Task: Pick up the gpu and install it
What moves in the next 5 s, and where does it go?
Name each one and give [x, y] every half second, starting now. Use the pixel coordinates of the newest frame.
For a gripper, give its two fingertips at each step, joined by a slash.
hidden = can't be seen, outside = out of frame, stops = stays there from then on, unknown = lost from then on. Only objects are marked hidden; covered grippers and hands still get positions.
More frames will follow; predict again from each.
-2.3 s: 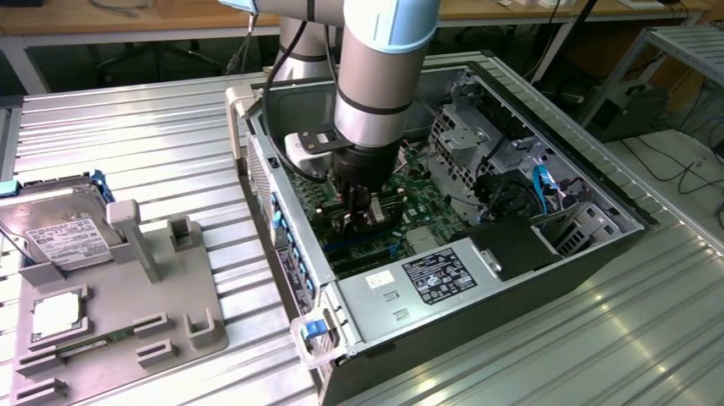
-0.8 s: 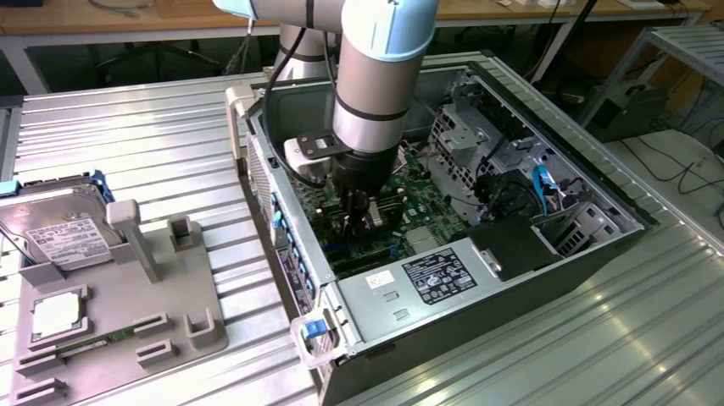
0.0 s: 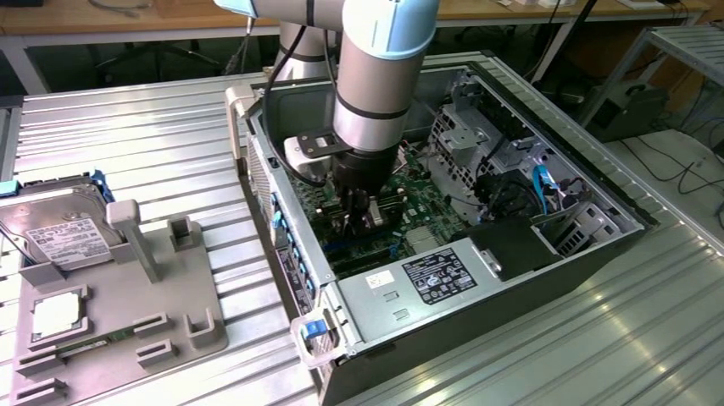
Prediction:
gripper: [347, 225]/[352, 236] [347, 225]/[352, 236] [347, 226]/[352, 237] [346, 227]/[352, 238] [346, 228]/[351, 239] [346, 228]/[351, 239] [346, 228]/[351, 239] [345, 226]/[352, 240] [346, 221]/[353, 236] [348, 209]/[355, 224] [349, 200]/[356, 216]

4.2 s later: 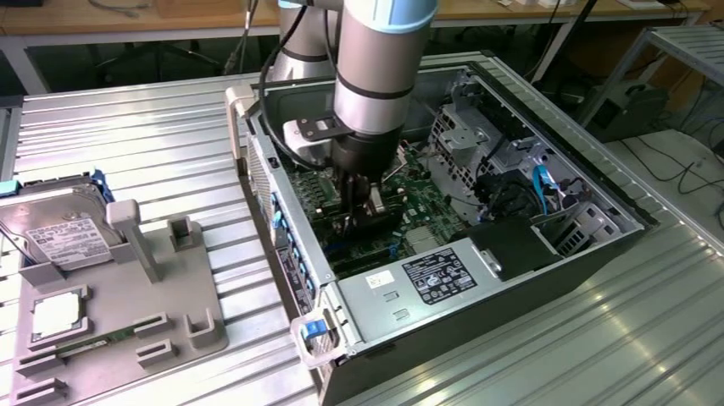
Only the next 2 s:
gripper: [347, 215]/[354, 231] [348, 205]/[356, 221] [349, 198]/[356, 213] [349, 197]/[357, 212] [352, 203]/[353, 206]

